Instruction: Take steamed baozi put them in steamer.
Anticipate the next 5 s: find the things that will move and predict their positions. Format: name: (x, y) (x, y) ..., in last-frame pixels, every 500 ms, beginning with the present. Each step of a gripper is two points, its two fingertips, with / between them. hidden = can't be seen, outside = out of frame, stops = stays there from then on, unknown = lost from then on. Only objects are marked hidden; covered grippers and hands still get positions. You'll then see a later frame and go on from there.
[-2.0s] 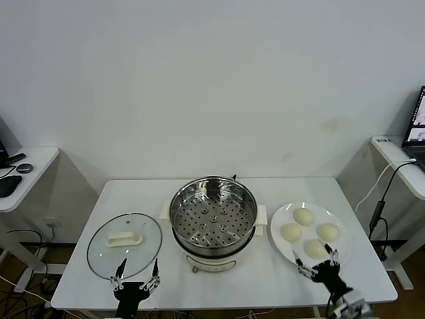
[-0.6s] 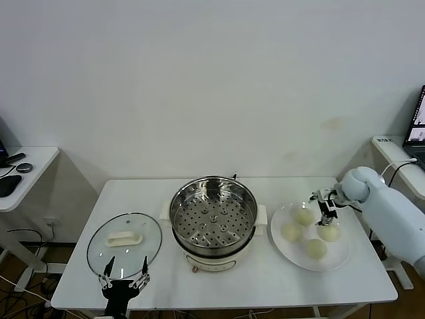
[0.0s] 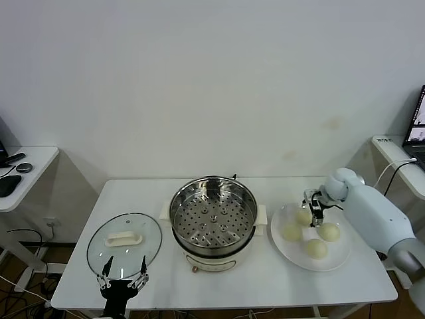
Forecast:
white baozi: (304, 217) (304, 215) (296, 194) (266, 176) (224, 192) (209, 199) stops
left gripper: (113, 256)/(145, 255) (112, 256)/(143, 255) (112, 254)/(144, 253) (109, 251)/(142, 250) (102, 246)/(136, 245) (99, 245)/(133, 244) (98, 244)/(131, 243) stops
right gripper: (301, 205)/(310, 227) (301, 207)/(308, 222) (293, 185)/(300, 200) (261, 167)/(272, 181) (216, 184)/(235, 191) (200, 195)/(220, 197) (199, 192)/(224, 197) (205, 177)/(227, 191) (240, 190)/(258, 207) (275, 202)/(288, 224) (293, 212)/(304, 235)

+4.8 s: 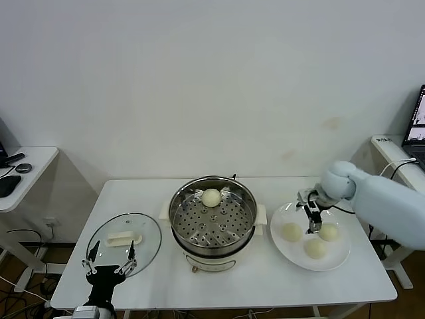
white baozi: (291, 232) (291, 232) (285, 218) (274, 195) (253, 180) (213, 200) (194, 215) (190, 216) stops
right gripper: (296, 209)/(307, 233) (290, 216)/(300, 237) (282, 205)/(291, 225) (273, 183)/(280, 202) (253, 167)/(259, 187) (210, 188)/(218, 207) (192, 205)/(200, 222) (187, 206)/(195, 222) (214, 194)/(226, 216) (257, 187)/(274, 214) (304, 213)/(320, 241)

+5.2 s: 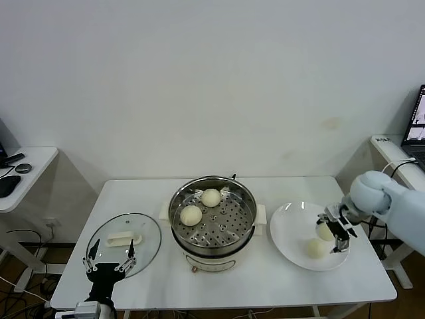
white baozi: (315, 249) (315, 249) (316, 242) (310, 226) (274, 188) (223, 207) (216, 227) (214, 231) stops
left gripper: (100, 239)/(132, 239) (96, 240)/(129, 239) (97, 238)/(130, 238) (98, 236)/(131, 236) (93, 234)/(127, 234) (87, 236)/(122, 235) (86, 238)/(120, 237) (86, 237)/(120, 236) (90, 234)/(124, 234) (93, 235)/(126, 234) (94, 236)/(127, 236)
right gripper: (316, 224)/(331, 253) (315, 233)/(327, 259) (313, 230)/(324, 250) (306, 216)/(316, 233) (270, 178)/(281, 194) (216, 198)/(235, 208) (209, 221)/(228, 224) (200, 215)/(231, 218) (239, 178)/(263, 197) (273, 184)/(292, 206) (303, 201)/(317, 224)

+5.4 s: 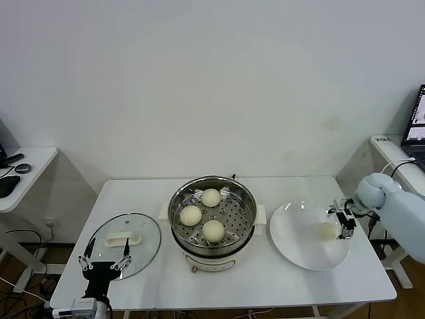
white baozi: (328, 231) (328, 230) (320, 218) (286, 188) (239, 194) (236, 201) (234, 209) stops
left gripper: (95, 238)/(128, 237) (94, 238)/(127, 238) (93, 236)/(126, 236) (93, 233)/(126, 233) (91, 234)/(124, 233) (88, 234)/(122, 233) (86, 234)/(120, 233) (87, 233)/(121, 232) (87, 232)/(121, 232) (92, 232)/(125, 233) (88, 231)/(117, 239)
right gripper: (327, 215)/(338, 238) (325, 220)/(333, 237) (319, 209)/(325, 224) (286, 178)/(292, 194) (240, 182)/(245, 200) (236, 190)/(242, 208) (232, 197)/(238, 216) (232, 188)/(238, 212) (236, 179)/(232, 209) (258, 193)/(250, 214) (298, 229)/(330, 224)

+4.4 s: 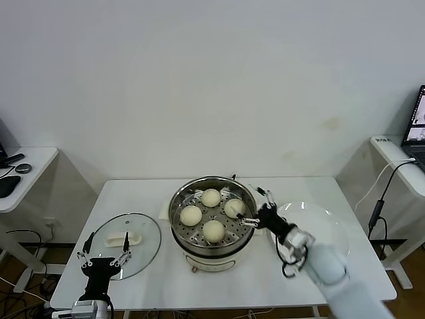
glass lid with white handle: (124, 246) (124, 246) (124, 246) (124, 246) (124, 246) (122, 246) (116, 235) (108, 218) (149, 207) (195, 207) (207, 209)
left gripper: (94, 232)/(127, 232) (84, 231)/(116, 237) (107, 232)/(120, 245) (116, 225)/(119, 243) (116, 219)/(118, 235) (116, 221)/(117, 231) (109, 211)/(110, 219) (98, 191)/(99, 199) (139, 179)/(140, 188) (187, 179)/(187, 188) (200, 181)/(200, 189)
right gripper: (250, 185)/(232, 213) (292, 226)/(323, 219) (325, 241)/(359, 241) (339, 249)/(373, 251) (336, 252)/(370, 253) (330, 253)/(363, 254) (321, 253)/(353, 253) (309, 253)/(340, 250) (292, 255)/(321, 251) (284, 257)/(311, 252) (281, 258)/(308, 252)

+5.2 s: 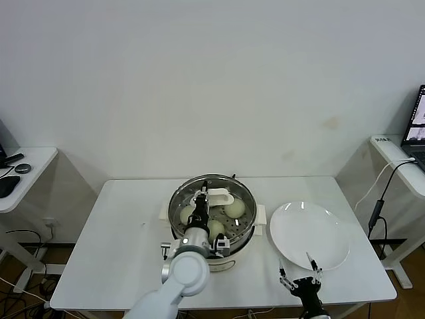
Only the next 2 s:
left gripper: (206, 181)/(206, 190) (206, 185)/(206, 193) (205, 182)/(205, 197) (192, 191)/(206, 210) (151, 225)/(181, 238)

